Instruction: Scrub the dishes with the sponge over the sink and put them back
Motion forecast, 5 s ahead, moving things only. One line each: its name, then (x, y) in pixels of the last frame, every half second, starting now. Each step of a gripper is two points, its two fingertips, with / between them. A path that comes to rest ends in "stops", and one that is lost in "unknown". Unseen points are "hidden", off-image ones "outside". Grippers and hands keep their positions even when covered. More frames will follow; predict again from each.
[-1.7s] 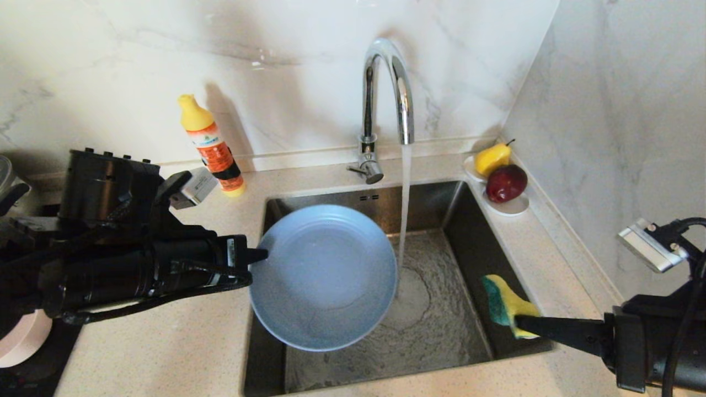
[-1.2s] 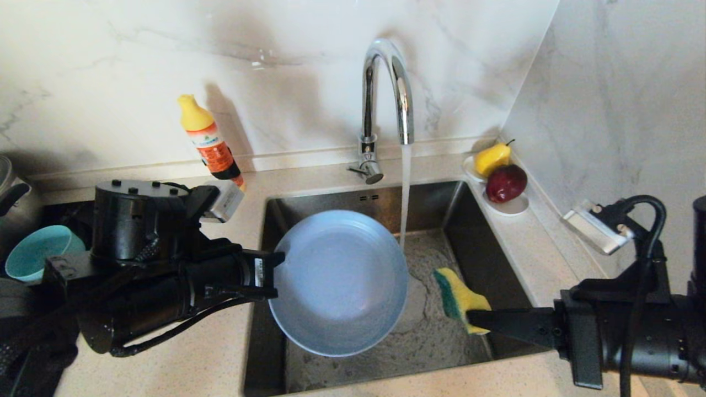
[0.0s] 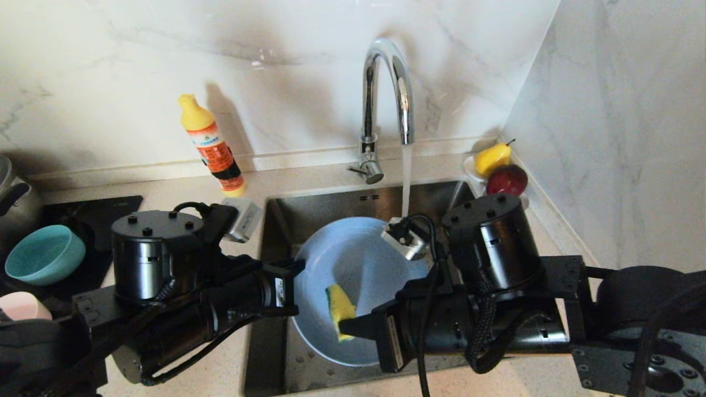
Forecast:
blue plate: (360, 291) (357, 299) (354, 300) (352, 296) (349, 292) (349, 288) (349, 284) (350, 282) (350, 282) (351, 282) (365, 270)
yellow and green sponge: (341, 311) (331, 318) (338, 308) (355, 291) (371, 274) (365, 288) (356, 307) (363, 305) (388, 279) (413, 253) (473, 251)
robot's left gripper: (299, 264)/(299, 264) (298, 271)/(298, 271) (294, 272)/(295, 272) (291, 272)/(291, 272) (287, 265)/(287, 265) (285, 260)/(285, 260) (285, 261)/(286, 261) (284, 258)/(285, 258) (282, 259)/(283, 259) (283, 263)/(283, 263) (302, 252)/(302, 252)
robot's right gripper: (346, 322)/(347, 322) (329, 332)/(330, 332) (346, 311)/(347, 311) (363, 283)/(364, 283) (391, 283)/(392, 283) (373, 318)/(374, 318) (360, 332)/(361, 332) (386, 322)/(386, 321) (403, 285)/(404, 285) (426, 256)/(427, 256) (485, 247)/(486, 247)

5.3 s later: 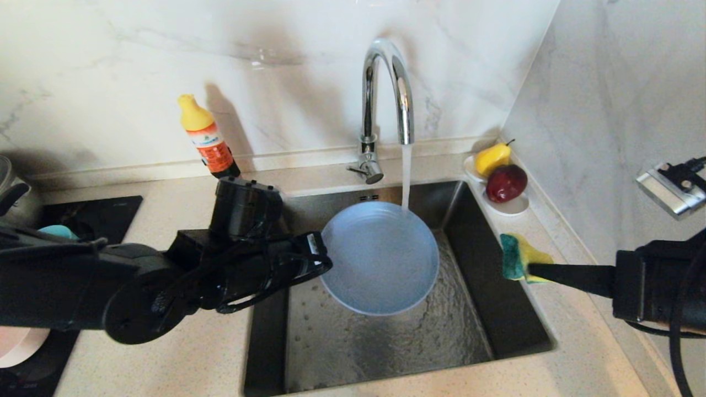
blue plate: (378, 258) (401, 247) (419, 250) (363, 241) (320, 201) (289, 170) (284, 173) (247, 198) (181, 243) (157, 252) (163, 258)
yellow and green sponge: (525, 259) (553, 273) (561, 276) (559, 280) (553, 291) (550, 298) (550, 298) (549, 302) (548, 307) (541, 309) (537, 309)
robot's left gripper: (320, 251)/(321, 251) (349, 240)/(349, 240) (374, 244)/(375, 244) (316, 231)/(317, 231) (265, 189)/(266, 189) (238, 158)/(238, 158) (233, 152)/(234, 152) (205, 173)/(205, 173) (114, 246)/(115, 246) (97, 262)/(97, 262) (106, 272)/(106, 272)
robot's right gripper: (535, 268)/(536, 268) (562, 286)/(563, 286) (573, 287)/(574, 287) (568, 293)/(568, 293) (562, 307)/(562, 307) (561, 312)/(561, 312) (558, 309)/(559, 309) (561, 315)/(562, 315) (558, 319)/(559, 319) (549, 322)/(550, 322) (545, 320)/(546, 320)

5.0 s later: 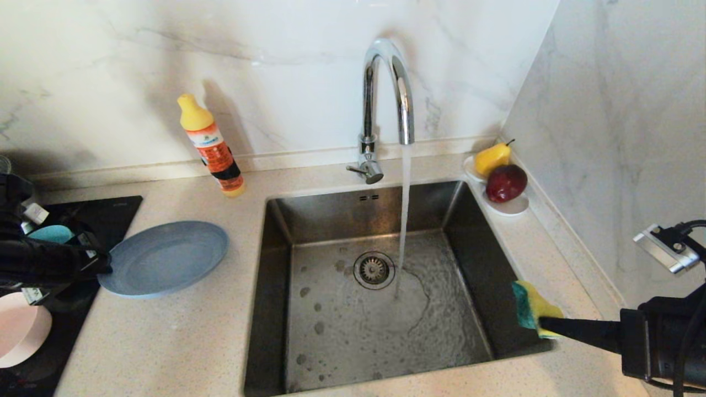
yellow and green sponge: (537, 309) (538, 309) (538, 311) (541, 314) (545, 316) (550, 311) (555, 304) (566, 302) (583, 313) (600, 326) (613, 353)
robot's left gripper: (106, 272)/(106, 272) (84, 260)/(115, 239) (116, 198)/(162, 184) (108, 166)/(118, 164) (5, 255)/(6, 255) outside outside outside stops
robot's right gripper: (545, 320)/(546, 320) (546, 323)/(546, 323) (547, 324)/(548, 324) (549, 326)/(550, 327) (552, 328)/(553, 328) (560, 322)/(561, 322) (563, 314)/(563, 314) (574, 314)/(575, 314) (592, 327)/(593, 327) (610, 343)/(611, 342) (628, 377)/(629, 376)

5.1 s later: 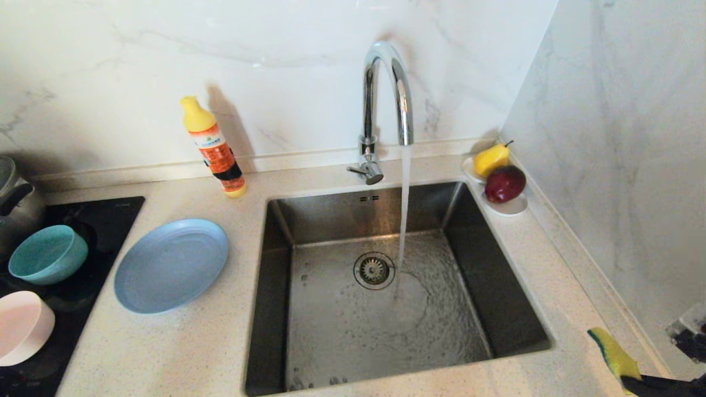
yellow and green sponge: (614, 357) (604, 368) (582, 344) (571, 329) (560, 320) stops
robot's right gripper: (628, 380)/(629, 380) (620, 391)/(621, 391) (594, 366)/(595, 366) (581, 343)/(581, 342) (564, 333)/(565, 333) (568, 340)/(569, 340) (577, 340)/(577, 339) (578, 342)/(579, 341) (567, 349)/(588, 330) (555, 336)/(593, 309) (587, 290)/(593, 288)

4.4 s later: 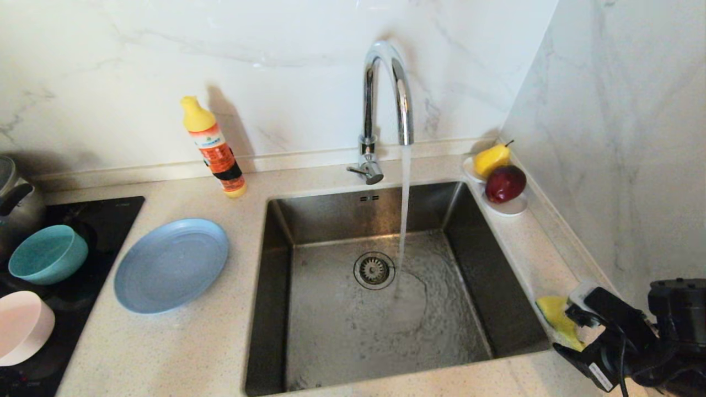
robot's left gripper: outside outside outside outside outside outside outside (57, 303)/(57, 304) (264, 236)/(264, 236) (337, 225)/(338, 225) (353, 213)/(354, 213)
robot's right gripper: (559, 346)/(592, 318) (571, 297)/(594, 287) (658, 323)/(659, 322) outside outside stops

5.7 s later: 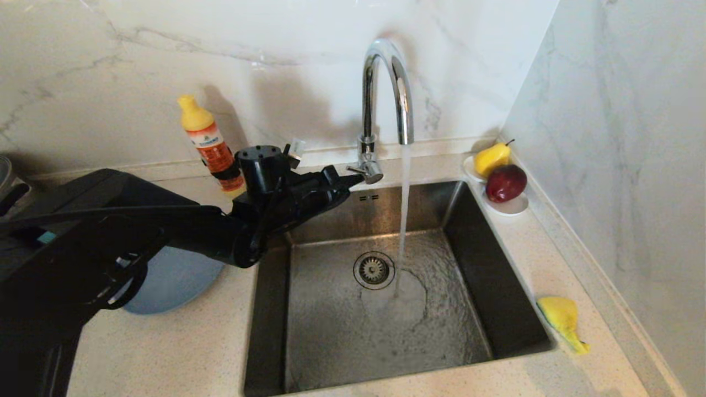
robot's left gripper: (359, 177)/(359, 177) (358, 175)/(358, 175) (359, 163)/(359, 162) (355, 159)/(356, 159) (337, 157)/(337, 157) (212, 149)/(212, 149) outside outside outside outside/(11, 312) outside/(51, 318)

